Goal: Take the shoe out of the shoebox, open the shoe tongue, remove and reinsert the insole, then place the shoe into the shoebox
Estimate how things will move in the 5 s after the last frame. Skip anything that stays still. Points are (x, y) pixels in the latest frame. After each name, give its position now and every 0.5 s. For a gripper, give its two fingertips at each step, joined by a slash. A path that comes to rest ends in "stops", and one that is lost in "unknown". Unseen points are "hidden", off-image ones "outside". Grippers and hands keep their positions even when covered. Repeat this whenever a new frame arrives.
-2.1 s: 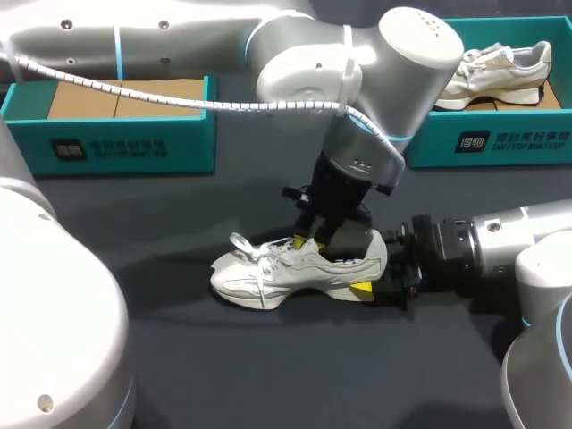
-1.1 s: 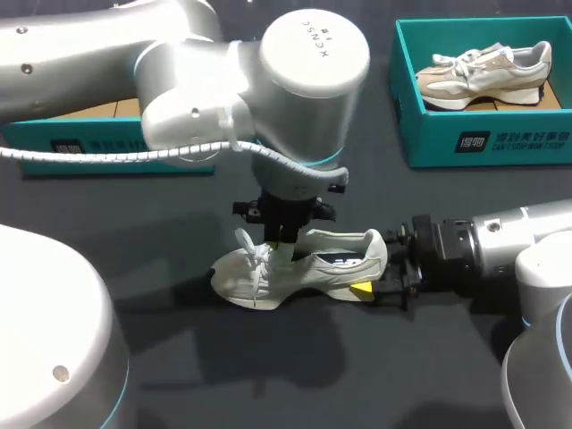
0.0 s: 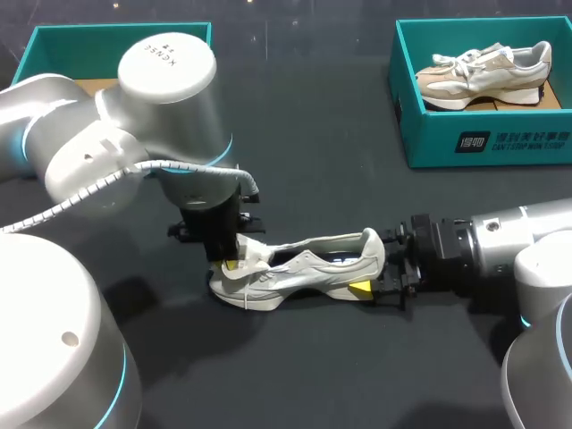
robot's left gripper: (226, 266)/(228, 266) (217, 268)/(221, 268) (208, 260)/(230, 260) (220, 244)/(243, 244) (238, 226)/(261, 229) (265, 209)/(285, 214) (301, 211)/(301, 211) (325, 213)/(325, 213) (328, 212)/(328, 212) (335, 220)/(335, 220) (339, 240)/(339, 240)

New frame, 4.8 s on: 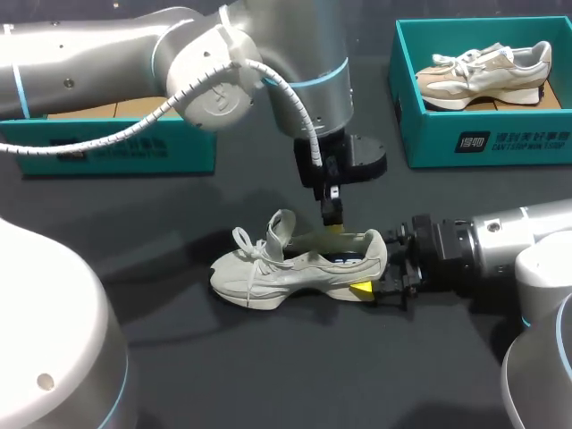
robot's left gripper: (336, 231)/(336, 231) (341, 247)/(341, 247) (339, 252)/(339, 252) (334, 270)/(334, 270) (315, 282)/(315, 282) (312, 278)/(310, 291) (310, 274)/(310, 288) (310, 278)/(310, 283) (310, 278)/(310, 280) (311, 272)/(311, 273) (302, 261)/(303, 262)

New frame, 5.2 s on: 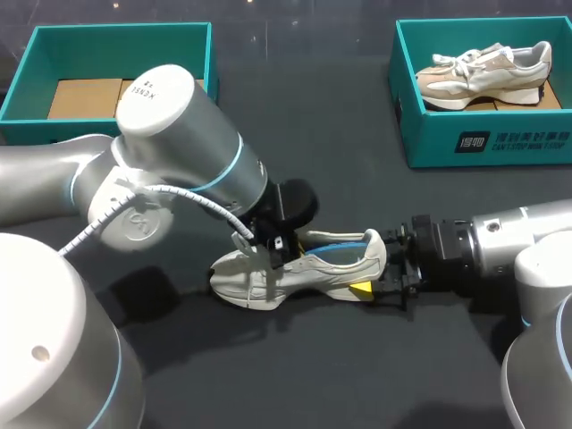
blue insole: (298, 267) (303, 259) (305, 256) (300, 258) (300, 253) (306, 251) (312, 253) stops
robot's left gripper: (300, 259)/(300, 260) (309, 249)/(309, 250) (313, 239)/(314, 240) (304, 245)/(304, 246) (302, 242)/(302, 243) (323, 231)/(323, 232) (328, 224)/(333, 244) (326, 220)/(335, 249) (338, 225)/(346, 250) (339, 229)/(346, 253) (336, 228)/(342, 251)

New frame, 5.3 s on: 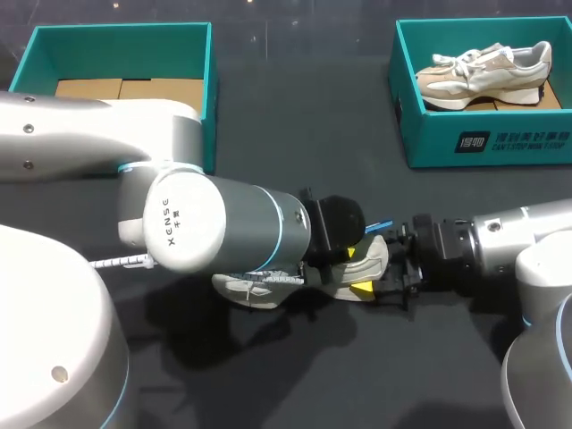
blue insole: (314, 254) (314, 253) (320, 248) (337, 236) (358, 217) (362, 193) (365, 181) (364, 162) (343, 146) (326, 152) (310, 161)
robot's left gripper: (342, 227)/(348, 249) (346, 234)/(350, 246) (354, 234)/(355, 237) (373, 219)/(373, 222) (390, 203)/(390, 206) (402, 181)/(402, 183) (399, 170)/(399, 173) (400, 144)/(400, 146) (365, 118)/(365, 120) (356, 115)/(357, 117) (326, 129)/(327, 131)

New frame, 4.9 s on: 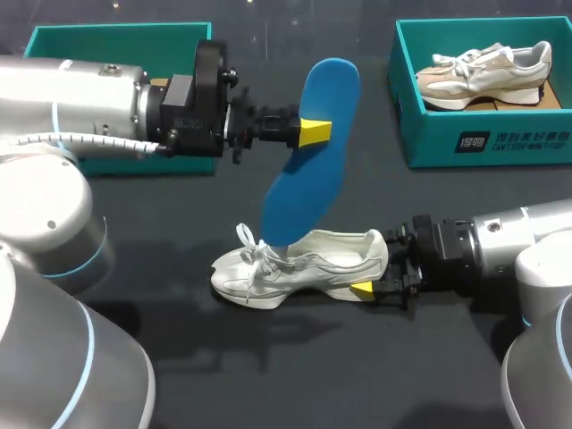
blue insole: (312, 156) (303, 178) (283, 198) (267, 207) stops
robot's left gripper: (330, 128)/(330, 130) (320, 147)/(320, 149) (289, 174)/(289, 176) (281, 178)/(281, 181) (276, 179)/(276, 181) stops
robot's right gripper: (352, 288)/(350, 253) (352, 288)/(350, 253) (352, 288)/(350, 253) (352, 288)/(350, 253) (352, 289)/(351, 253) (357, 288)/(358, 248) (376, 282)/(376, 241) (387, 263)/(388, 223) (387, 258)/(390, 219) (379, 257)/(381, 217) (371, 264)/(373, 222)

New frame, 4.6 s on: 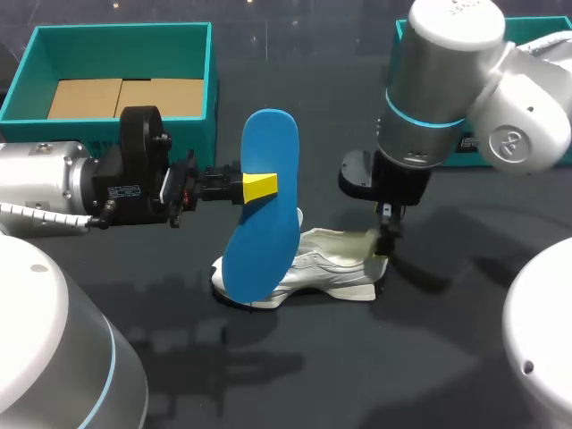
white sneaker: (300, 269) (300, 269) (300, 269) (300, 269) (300, 269) (300, 269) (300, 269) (300, 268) (296, 257) (313, 249) (320, 242)
robot's right gripper: (378, 258)/(379, 218) (368, 264)/(370, 223) (361, 259)/(361, 217) (346, 244)/(344, 203) (336, 249)/(336, 210) (331, 251)/(331, 212) (324, 260)/(325, 224) (324, 253)/(324, 242) (322, 248)/(322, 247) (340, 244)/(341, 242) (340, 240)/(341, 238)

